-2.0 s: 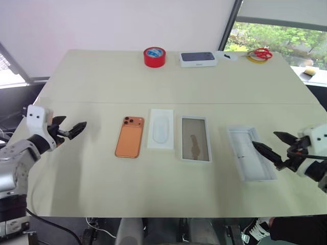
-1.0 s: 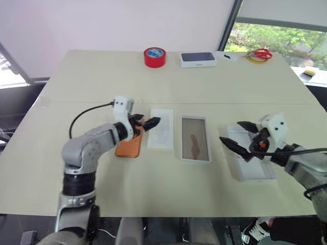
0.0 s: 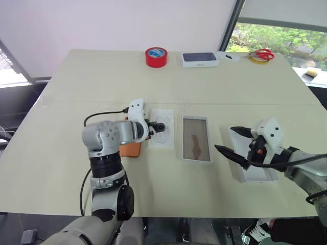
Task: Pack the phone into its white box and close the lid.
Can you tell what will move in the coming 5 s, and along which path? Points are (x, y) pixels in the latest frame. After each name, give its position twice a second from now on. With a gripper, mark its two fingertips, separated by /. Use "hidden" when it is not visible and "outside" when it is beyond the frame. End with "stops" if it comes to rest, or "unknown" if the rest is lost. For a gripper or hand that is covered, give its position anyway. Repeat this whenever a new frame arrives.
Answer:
white insert tray: (161, 129) (165, 128) (155, 117) (145, 106) (157, 111) (170, 128) (169, 135) (168, 135) (172, 134) stops
white box base with brown interior: (196, 139) (196, 139) (187, 138) (176, 137) (172, 136) stops
left gripper: (166, 126)/(161, 128) (160, 130)/(158, 130) (148, 117)/(147, 119) (136, 106)/(134, 108) (147, 110)/(145, 112) (164, 123)/(162, 125) (160, 129)/(156, 128) (142, 137)/(133, 127) (136, 149)/(128, 136) (136, 151)/(128, 137) (117, 139)/(102, 134)
right gripper: (214, 145)/(230, 128) (203, 166)/(213, 143) (189, 169)/(194, 152) (177, 163)/(178, 155) (185, 154)/(187, 140) (199, 144)/(206, 127) (191, 137)/(197, 124) (175, 129)/(176, 124) (171, 127)/(171, 125) (172, 129)/(172, 127) (161, 131)/(161, 129)

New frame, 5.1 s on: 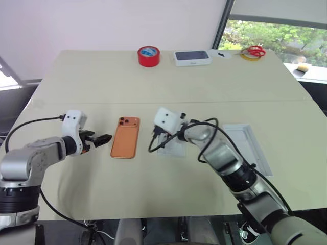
white box base with brown interior: (172, 135) (174, 135) (175, 135) (175, 135) (173, 135) (175, 135) (177, 135) (177, 135) (177, 135) (178, 135) (185, 137)
orange phone: (127, 137) (127, 137) (136, 138) (137, 137) (135, 136) (145, 129) (163, 124) (169, 128) (175, 132) (178, 134) (185, 136)
left gripper: (112, 136)/(95, 133) (132, 143)/(123, 143) (138, 139)/(133, 141) (138, 136)/(134, 139) (136, 134)/(133, 137) (145, 129)/(143, 131) (163, 123)/(160, 125) (162, 121)/(159, 123) (161, 119)/(158, 121) (161, 125)/(158, 127) (171, 140)/(169, 141)
right gripper: (158, 132)/(158, 129) (144, 137)/(144, 135) (148, 137)/(148, 135) (148, 138)/(148, 135) (146, 138)/(146, 135) (163, 132)/(163, 130) (193, 128)/(194, 127) (199, 130)/(200, 129) (205, 133)/(206, 131) (200, 135)/(201, 133) (198, 139)/(199, 137)

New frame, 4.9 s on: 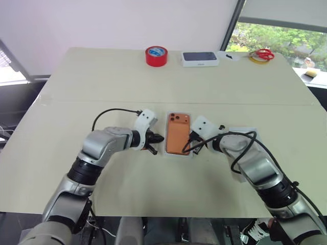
white box base with brown interior: (178, 135) (211, 145) (228, 157) (228, 157) (226, 157) stops
orange phone: (178, 134) (211, 145) (227, 156) (227, 156) (225, 156) (224, 155) (223, 155) (223, 155) (223, 155) (223, 155) hidden
white box lid with orange phone picture: (251, 154) (257, 157) (268, 159) (269, 159) (263, 142) (255, 120) (208, 129) (199, 152) (218, 151) (221, 153) (221, 154)
left gripper: (165, 138)/(163, 139) (196, 149)/(194, 149) (211, 162)/(209, 162) (190, 144)/(188, 144) (184, 145)/(183, 144) (181, 140)/(179, 139) (177, 138)/(176, 138) (185, 140)/(184, 139) (215, 147)/(213, 147) (208, 142)/(207, 142) (197, 152)/(195, 152)
right gripper: (192, 137)/(192, 135) (224, 147)/(225, 145) (241, 156)/(242, 154) (252, 157)/(260, 152) (247, 140)/(254, 136) (242, 118)/(245, 118) (196, 125)/(197, 125) (185, 142)/(186, 142) (239, 126)/(240, 126) (250, 143)/(252, 141) (240, 145)/(242, 144)

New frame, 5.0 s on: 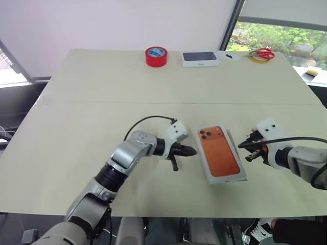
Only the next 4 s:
left gripper: (197, 152)/(195, 152) (209, 152)/(207, 152) (206, 152)/(204, 152) (201, 153)/(200, 153) (210, 153)/(209, 153) (214, 147)/(212, 147) (217, 149)/(215, 149) (184, 119)/(182, 119) (125, 113)/(123, 113)
right gripper: (240, 145)/(242, 144) (239, 152)/(240, 151) (239, 153)/(240, 151) (241, 153)/(242, 151) (243, 154)/(244, 152) (244, 157)/(245, 155) (241, 165)/(243, 163) (245, 136)/(246, 135) (232, 123)/(234, 122)

